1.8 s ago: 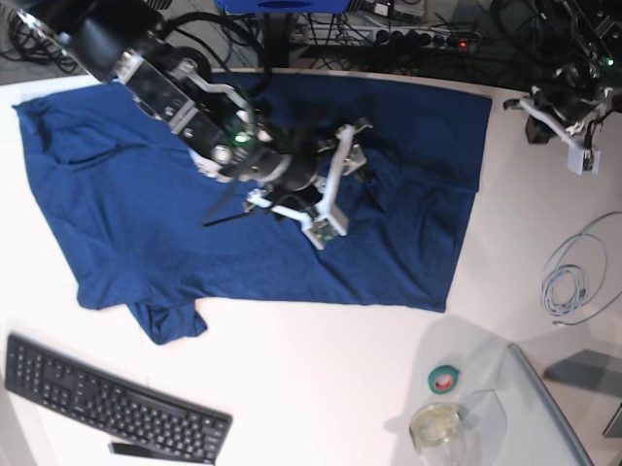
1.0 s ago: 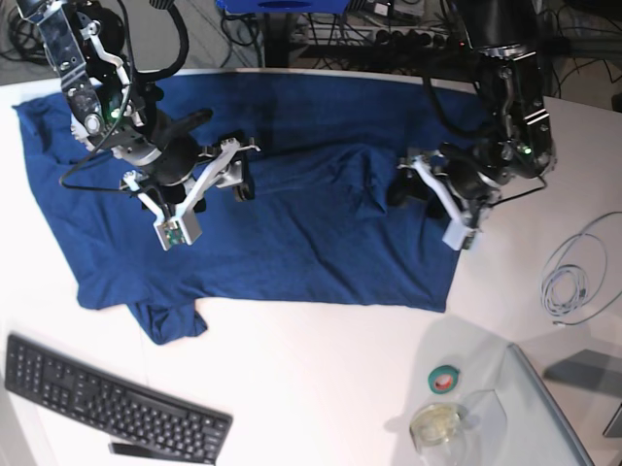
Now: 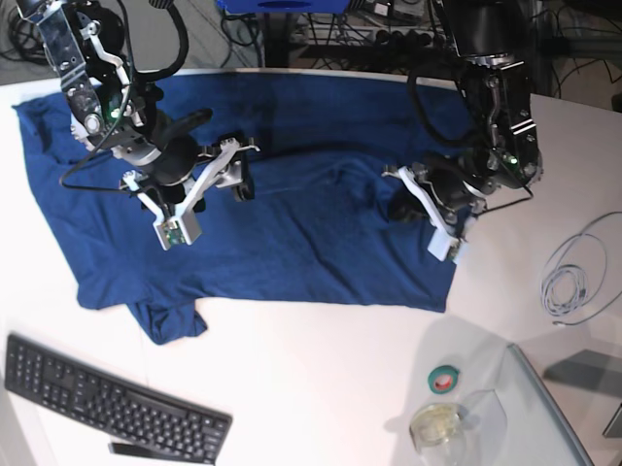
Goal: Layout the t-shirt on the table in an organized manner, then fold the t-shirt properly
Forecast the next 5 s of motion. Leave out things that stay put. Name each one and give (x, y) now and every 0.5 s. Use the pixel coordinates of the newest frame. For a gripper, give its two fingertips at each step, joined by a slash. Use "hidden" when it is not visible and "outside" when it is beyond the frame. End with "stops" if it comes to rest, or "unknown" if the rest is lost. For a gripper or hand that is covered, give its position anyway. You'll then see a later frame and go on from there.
robot's left gripper: (394, 219)/(393, 219) (421, 193)/(420, 192) (439, 172)/(438, 171) (443, 155)/(442, 155) (476, 169)/(444, 157) (434, 152)/(434, 152) (490, 151)/(490, 151) (472, 121)/(472, 121) (463, 125)/(463, 125) (468, 135)/(468, 135) (467, 133)/(466, 133)
robot's right gripper: (246, 204)/(205, 213) (242, 196)/(201, 203) (226, 185)/(188, 190) (222, 176)/(185, 180) (218, 171)/(181, 175) (219, 172)/(182, 176) (217, 189)/(179, 193) (92, 182)/(59, 173) (40, 183)/(11, 168) (70, 191)/(36, 187) (71, 177)/(43, 174)

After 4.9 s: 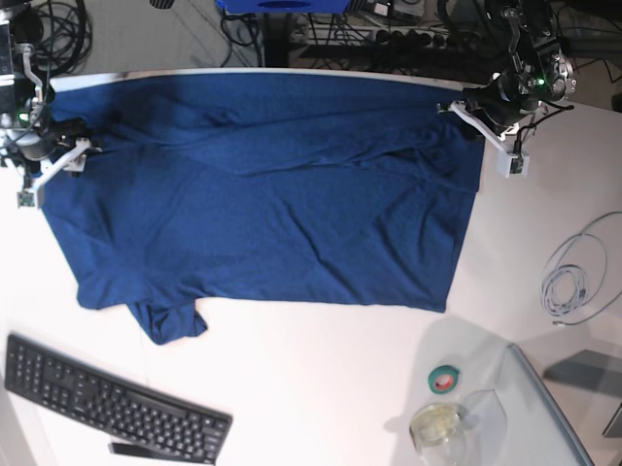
robot's left gripper: (466, 134)/(466, 134) (466, 133)/(466, 133) (477, 131)/(477, 131) (483, 130)/(483, 130) (482, 131)/(481, 131) (474, 127)/(474, 127) (475, 131)/(475, 131) (479, 157)/(478, 157) (472, 145)/(472, 145) (492, 165)/(491, 166) (528, 184)/(527, 184)
robot's right gripper: (74, 180)/(40, 176) (64, 167)/(57, 166) (34, 179)/(34, 178) (68, 180)/(42, 174) (69, 174)/(61, 172) (40, 186)/(40, 185) (47, 187)/(33, 183) (33, 164)/(33, 164) (45, 142)/(45, 142) (37, 170)/(37, 170) (45, 283)/(24, 271)

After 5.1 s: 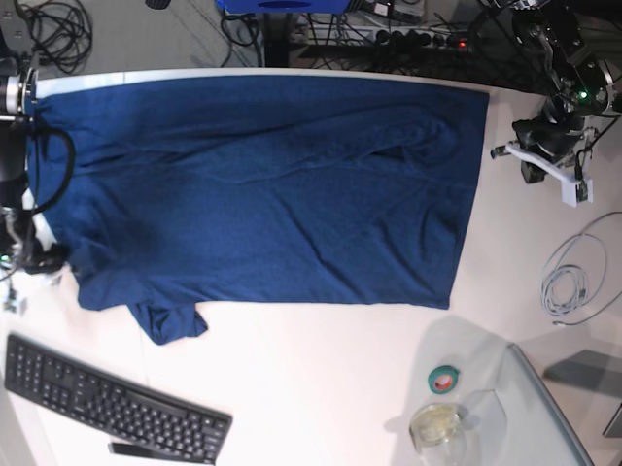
robot's left gripper: (529, 176)/(529, 176) (533, 154)/(533, 154) (515, 160)/(514, 160) (494, 168)/(493, 168) (496, 167)/(496, 167) (506, 156)/(505, 156) (535, 141)/(535, 141) (537, 141)/(537, 141) (536, 140)/(536, 140) (536, 141)/(536, 141) (541, 145)/(541, 145)
robot's right gripper: (55, 279)/(33, 270) (59, 266)/(51, 263) (61, 260)/(60, 260) (62, 282)/(62, 282) (102, 228)/(102, 228) (122, 245)/(97, 245) (132, 313)/(110, 311) (128, 298)/(107, 296) (124, 314)/(123, 314) (81, 380)/(80, 380) outside

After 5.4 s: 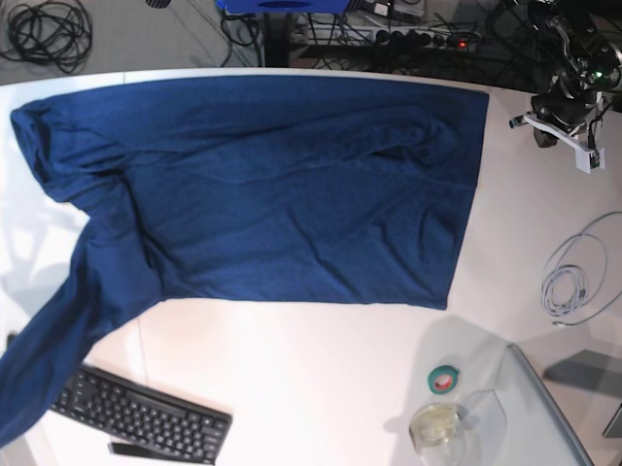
blue t-shirt: (246, 201) (243, 205) (239, 208) (236, 212) (238, 212) (241, 212) (244, 211) (248, 208) (253, 202) (257, 196) (258, 192)
robot's left gripper: (541, 142)/(541, 142) (549, 143)/(549, 143) (547, 144)/(547, 144) (548, 141)/(548, 141) (548, 141)/(548, 141) (547, 141)/(547, 141) (550, 141)/(550, 141) (555, 148)/(555, 148) stops
robot's right gripper: outside outside outside outside outside outside outside outside outside outside (89, 462)/(88, 462)

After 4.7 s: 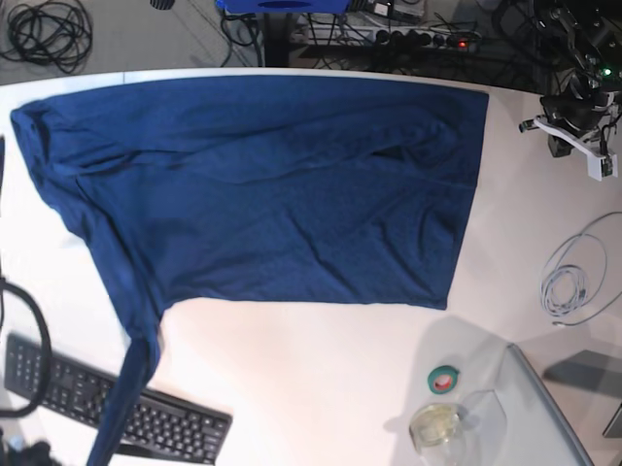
robot's left gripper: (554, 152)/(554, 152) (553, 149)/(553, 149) (550, 142)/(550, 142) (548, 142)/(548, 142) (548, 141)/(548, 141) (546, 140)/(545, 140) (545, 139)/(545, 139) (543, 143)/(543, 143) (431, 169)/(431, 169) (429, 157)/(429, 157) (431, 157)/(431, 157)
robot's right gripper: outside (103, 430)/(101, 430) (253, 298)/(252, 299) (359, 269)/(358, 270) (427, 222)/(427, 223) (428, 244)/(427, 245) (417, 233)/(411, 239) (233, 321)/(200, 333) (117, 221)/(88, 234) (110, 220)/(98, 225) (103, 227)/(97, 230)

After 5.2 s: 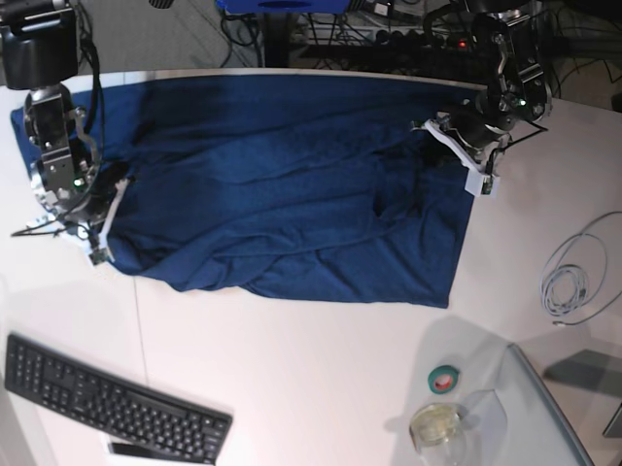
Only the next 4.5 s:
robot's left gripper: (431, 157)/(431, 157) (431, 158)/(431, 158) (431, 158)/(431, 158) (440, 159)/(440, 159) (440, 159)/(440, 159) (440, 161)/(440, 161) (449, 174)/(449, 174) (449, 172)/(449, 172) (446, 167)/(446, 167) (448, 155)/(448, 155)
robot's right gripper: (95, 231)/(93, 231) (94, 243)/(78, 249) (87, 245)/(85, 245) (83, 249)/(70, 254) (78, 256)/(77, 256) (89, 259)/(73, 266) (47, 248)/(34, 251) (70, 175)/(63, 176) (75, 140)/(68, 141) (70, 249)/(51, 253)

